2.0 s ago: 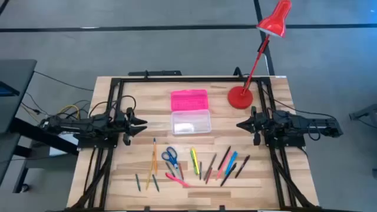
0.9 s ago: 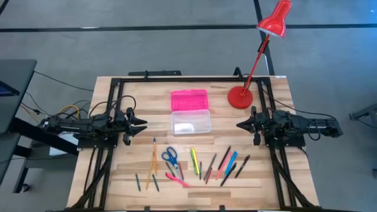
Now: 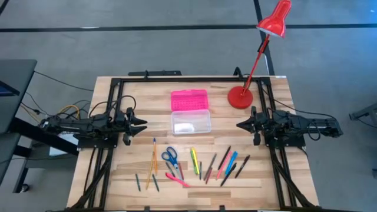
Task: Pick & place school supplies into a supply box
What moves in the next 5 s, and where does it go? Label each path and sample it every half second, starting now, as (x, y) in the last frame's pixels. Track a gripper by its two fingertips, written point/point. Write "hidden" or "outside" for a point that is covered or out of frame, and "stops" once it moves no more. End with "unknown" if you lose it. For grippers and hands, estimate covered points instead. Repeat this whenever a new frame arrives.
robot's left gripper: (148, 122)/(147, 127) (148, 123)/(147, 127) (148, 121)/(147, 123) (147, 117)/(147, 119) (147, 116)/(146, 118) (147, 117)/(147, 119) (145, 113)/(145, 114) (147, 114)/(146, 116) (159, 139)/(160, 142) (155, 146)/(158, 148) (150, 145)/(154, 148)
robot's right gripper: (236, 125)/(236, 125) (236, 125)/(236, 125) (236, 125)/(236, 125) (237, 122)/(237, 122) (237, 119)/(237, 119) (249, 105)/(249, 105) (234, 121)/(233, 119) (225, 126)/(224, 124) (224, 126)/(224, 124) (223, 121)/(223, 119) (223, 121)/(223, 119)

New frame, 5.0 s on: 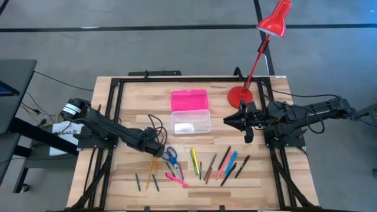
yellow pencil: (150, 171) (150, 171) (150, 171) (150, 171) (150, 171) (149, 170) (134, 167) (129, 167) stops
dark green crayon: (138, 183) (138, 183) (138, 183) (138, 183) (138, 183) (138, 183) (129, 183) (123, 184) (120, 184) stops
robot's left gripper: (150, 145)/(154, 148) (152, 146)/(156, 148) (154, 147)/(158, 148) (156, 147)/(160, 148) (156, 146)/(160, 148) (157, 145)/(158, 146) (158, 144)/(158, 145) (159, 145)/(159, 146) (159, 146)/(159, 146) (163, 146)/(163, 146) (165, 149)/(165, 149)
robot's right gripper: (223, 121)/(223, 119) (223, 121)/(223, 120) (223, 122)/(223, 120) (223, 123)/(223, 122) (223, 124)/(223, 122) (223, 123)/(223, 122) (223, 123)/(223, 122) (223, 123)/(223, 122) (220, 125)/(220, 124) (217, 130)/(217, 128) (218, 133)/(218, 131)

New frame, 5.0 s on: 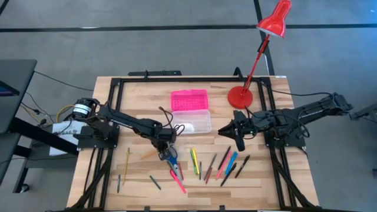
orange pencil with blue eraser: (157, 151) (168, 140) (182, 120) (190, 120) (189, 117) (187, 124) stops
robot's left gripper: (165, 149)/(165, 149) (180, 133)/(180, 133) (190, 113)/(190, 113) (200, 114)/(200, 114) (197, 116)/(197, 116) (195, 117)/(196, 120) (195, 110)/(196, 113) (181, 120)/(182, 123) (167, 126)/(169, 129) (166, 129)/(168, 132) (165, 129)/(167, 132)
robot's right gripper: (218, 133)/(218, 131) (218, 133)/(218, 131) (218, 133)/(218, 131) (218, 134)/(218, 132) (219, 135)/(219, 133) (219, 135)/(219, 133) (233, 150)/(233, 148) (230, 148)/(230, 146) (227, 153)/(226, 151) stops

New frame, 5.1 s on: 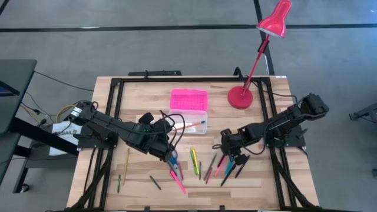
slim black pen: (223, 156) (223, 155) (223, 155) (222, 154) (222, 154) (221, 154) (221, 153) (224, 149) (220, 141) (209, 131) (199, 123)
gray pen: (210, 167) (210, 167) (210, 167) (210, 167) (210, 167) (210, 167) (203, 163) (199, 160) stops
robot's left gripper: (165, 128)/(167, 131) (165, 128)/(167, 131) (165, 128)/(167, 131) (165, 128)/(167, 131) (165, 128)/(167, 131) (165, 128)/(167, 131) (165, 128)/(167, 132) (165, 127)/(167, 130) (160, 130)/(162, 133) (152, 130)/(155, 132) (144, 130)/(146, 132)
robot's right gripper: (226, 153)/(224, 149) (228, 149)/(226, 146) (228, 149)/(226, 146) (229, 148)/(227, 145) (227, 151)/(225, 148) (225, 152)/(223, 149) (225, 151)/(224, 149) (230, 146)/(230, 146) (231, 142)/(231, 142) (223, 138)/(223, 137) (201, 123)/(201, 122)

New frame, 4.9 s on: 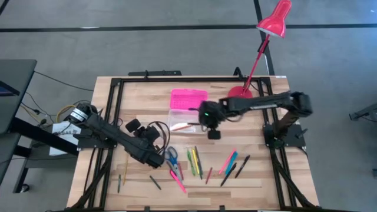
slim black pen: (200, 124) (195, 122) (190, 120) stops
robot's left gripper: (145, 129)/(147, 132) (141, 137)/(144, 139) (139, 141)/(141, 143) (122, 159)/(126, 160) (121, 164)/(128, 166) (124, 161)/(131, 162) (125, 160)/(132, 161) (129, 158)/(135, 160) (129, 160)/(134, 162) (131, 160)/(133, 161) (135, 158)/(135, 158)
robot's right gripper: (204, 124)/(204, 124) (198, 122)/(198, 121) (195, 119)/(195, 116) (198, 114)/(198, 110) (205, 107)/(205, 103) (207, 107)/(206, 103) (206, 107)/(206, 103) (209, 108)/(209, 104) (209, 108)/(209, 104) (209, 109)/(209, 105) (208, 112)/(208, 108)

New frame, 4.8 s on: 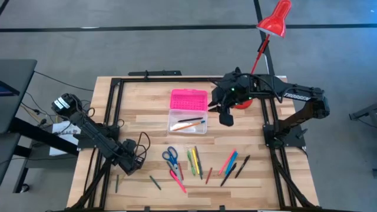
yellow pencil: (126, 165) (134, 163) (141, 158) (147, 153) (154, 148) (168, 133) (175, 124) (176, 124) stops
robot's left gripper: (133, 159)/(134, 160) (144, 151)/(145, 152) (153, 150)/(153, 150) (154, 149)/(155, 149) (160, 145)/(160, 145) (180, 121)/(181, 121) (187, 118)/(187, 118) (180, 121)/(181, 123) (178, 121)/(180, 125) (176, 122)/(178, 126) (175, 123)/(177, 127)
robot's right gripper: (209, 111)/(208, 107) (207, 112)/(207, 108) (208, 118)/(207, 114) (209, 123)/(208, 118) (211, 126)/(211, 122) (215, 125)/(215, 121) (220, 132)/(220, 128) (223, 134)/(223, 130) stops

